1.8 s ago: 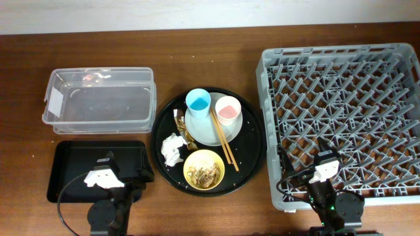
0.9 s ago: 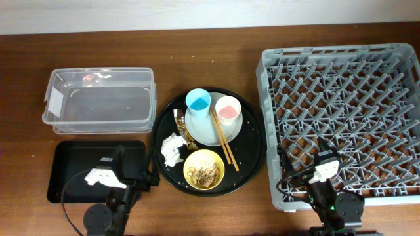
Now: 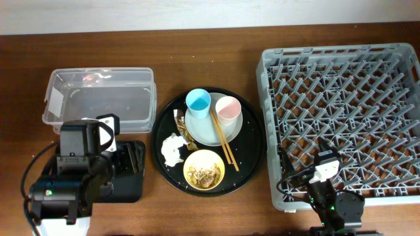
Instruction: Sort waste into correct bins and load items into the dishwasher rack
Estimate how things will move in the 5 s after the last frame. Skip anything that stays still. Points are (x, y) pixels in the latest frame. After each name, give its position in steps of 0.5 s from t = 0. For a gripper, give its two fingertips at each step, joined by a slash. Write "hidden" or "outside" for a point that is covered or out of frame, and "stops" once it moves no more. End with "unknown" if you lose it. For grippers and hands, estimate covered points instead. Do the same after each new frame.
crumpled white napkin: (173, 149) (173, 149) (173, 149) (158, 139) (132, 122) (116, 112) (116, 112) (116, 111) (116, 111) hidden hidden
robot's left gripper: (119, 154)/(141, 150) (146, 153)/(164, 153) (159, 148)/(179, 148) (169, 153)/(170, 153) (116, 101)/(117, 101) (104, 103)/(125, 94) (171, 131)/(186, 129) (178, 140)/(189, 137) (182, 139)/(182, 139) (122, 101)/(122, 101) (108, 105)/(133, 95)

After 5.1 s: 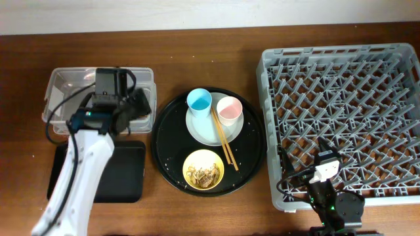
yellow bowl: (203, 170) (203, 170) (203, 170) (201, 169) (190, 167) (186, 166) (186, 166) (186, 166) (186, 166) (160, 162) (117, 157)
rice and food scraps: (203, 174) (203, 174) (203, 174) (201, 174) (190, 172) (186, 171) (186, 171) hidden hidden hidden (103, 161)
robot's left gripper: (120, 109)/(143, 101) (187, 159)/(208, 165) (182, 170)/(200, 174) (177, 175)/(189, 177) (164, 163)/(168, 162) (161, 134)/(176, 134) (159, 138)/(176, 138) (197, 165)/(212, 168) (200, 171)/(211, 173) (189, 160)/(189, 160) (128, 144)/(128, 144)

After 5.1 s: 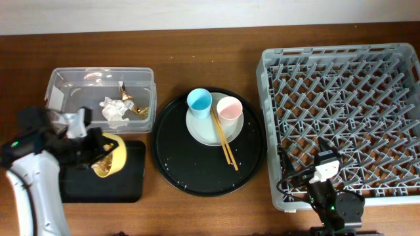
yellow bowl: (108, 155) (102, 148) (102, 140) (102, 138) (96, 139) (91, 142) (102, 143) (141, 146) (181, 153) (189, 159) (197, 164)
rice and food scraps: (103, 161) (97, 170) (104, 170) stops
robot's left gripper: (117, 143)/(117, 143) (100, 141)/(100, 141) (97, 135)/(97, 135) (96, 133)/(96, 133) (82, 135)/(82, 135) (83, 137)/(83, 137) (85, 139)/(85, 139) (150, 142)/(150, 142) (204, 155)/(204, 155) (199, 165)/(213, 166) (168, 124)/(184, 123)

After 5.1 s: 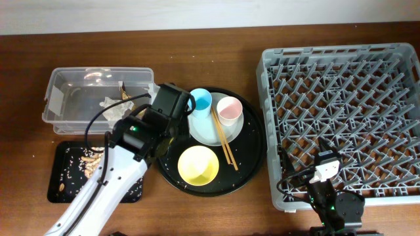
blue cup: (199, 103) (199, 103) (199, 103) (199, 103) (199, 103) (199, 105) (203, 101) (219, 111) (241, 135) (251, 136) (250, 129)
robot's left gripper: (165, 123)/(181, 122) (180, 115)/(195, 114) (188, 112)/(203, 111) (189, 114)/(204, 113) (184, 101)/(197, 98) (191, 107)/(191, 107) (178, 89)/(178, 89) (203, 109)/(203, 109) (230, 123)/(230, 123) (241, 127)/(241, 127) (236, 130)/(236, 130)
robot's right gripper: (284, 149)/(317, 139) (284, 149)/(317, 139) (284, 149)/(317, 139) (284, 149)/(317, 139) (284, 149)/(317, 139) (284, 149)/(317, 139) (292, 158)/(326, 143) (266, 160)/(273, 121) (267, 166)/(267, 124) (250, 161)/(246, 130) (248, 150)/(245, 130)

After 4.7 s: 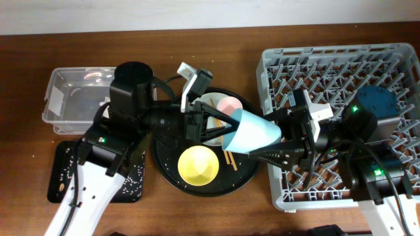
blue cup: (251, 133) (249, 125) (293, 72) (321, 59) (305, 70) (302, 74) (298, 85) (295, 89) stops
robot's left gripper: (239, 126)/(239, 126) (230, 122)/(237, 128) (198, 106)/(211, 107) (182, 110)/(198, 109) (179, 114)/(195, 112) (172, 115)/(202, 111) (172, 115)/(202, 111) (172, 115)/(202, 111) (172, 115)/(202, 111) (173, 96)/(200, 94) (217, 113)/(226, 112)
robot's right gripper: (250, 152)/(247, 132) (247, 142)/(245, 122) (292, 79)/(299, 71) (318, 64)/(336, 65) (295, 81)/(310, 81) (298, 83)/(312, 83) (289, 90)/(310, 89) (294, 85)/(325, 83) (304, 81)/(339, 79) (303, 88)/(338, 87) (303, 89)/(337, 88)

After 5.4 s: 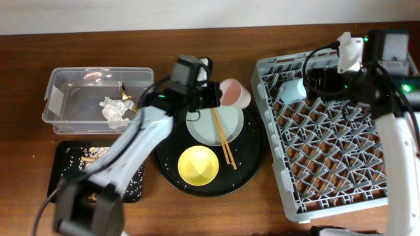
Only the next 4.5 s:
pink cup: (234, 94) (234, 87) (243, 92) (241, 87) (265, 100) (290, 113) (308, 126) (305, 131) (303, 128) (300, 126)
robot's left gripper: (222, 95)/(222, 95) (219, 78)/(219, 78) (232, 84)/(232, 84) (233, 90)/(234, 91) (203, 76)/(208, 76) (186, 102)/(199, 99) (183, 104)/(198, 102) stops
robot's right gripper: (303, 83)/(339, 81) (270, 107)/(276, 79) (249, 113)/(251, 94) (249, 104)/(250, 88) (273, 95)/(280, 85) (315, 111)/(332, 111) (307, 132)/(323, 132) (302, 135)/(317, 136) (303, 126)/(318, 126) (297, 132)/(312, 132)

